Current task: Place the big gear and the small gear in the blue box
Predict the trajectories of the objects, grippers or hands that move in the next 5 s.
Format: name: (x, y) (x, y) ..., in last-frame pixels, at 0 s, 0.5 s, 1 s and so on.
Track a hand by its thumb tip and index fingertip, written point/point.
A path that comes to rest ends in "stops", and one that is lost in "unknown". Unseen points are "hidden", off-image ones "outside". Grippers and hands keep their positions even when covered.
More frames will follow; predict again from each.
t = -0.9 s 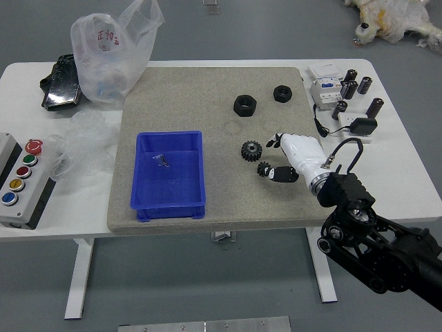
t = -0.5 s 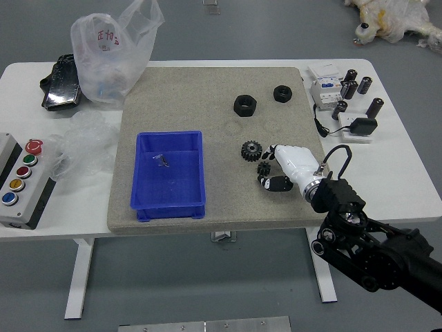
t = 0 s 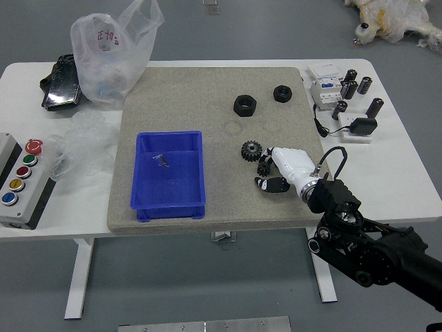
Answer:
small black gear: (264, 169) (262, 165) (199, 169) (163, 174) (165, 182) (153, 181) stops
big black gear: (251, 151) (251, 151) (251, 151) (251, 151) (251, 151) (251, 151) (251, 151) (252, 151) (245, 149) (207, 141) (177, 158)
white five-fingered robot hand: (256, 179)/(260, 160) (259, 172)/(258, 157) (199, 178)/(194, 160) (165, 185)/(158, 164) (172, 182)/(163, 159) (190, 152)/(188, 124) (224, 156)/(229, 116) (239, 167)/(246, 130) (240, 158)/(241, 137) (205, 155)/(202, 129) (177, 175)/(171, 144)

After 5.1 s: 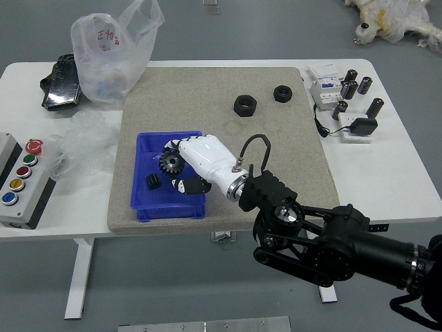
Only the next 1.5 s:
big black gear: (171, 163) (166, 183) stops
white five-fingered robot hand: (172, 180)/(165, 149) (168, 179)/(166, 127) (206, 117)/(222, 68) (288, 100)/(299, 76)

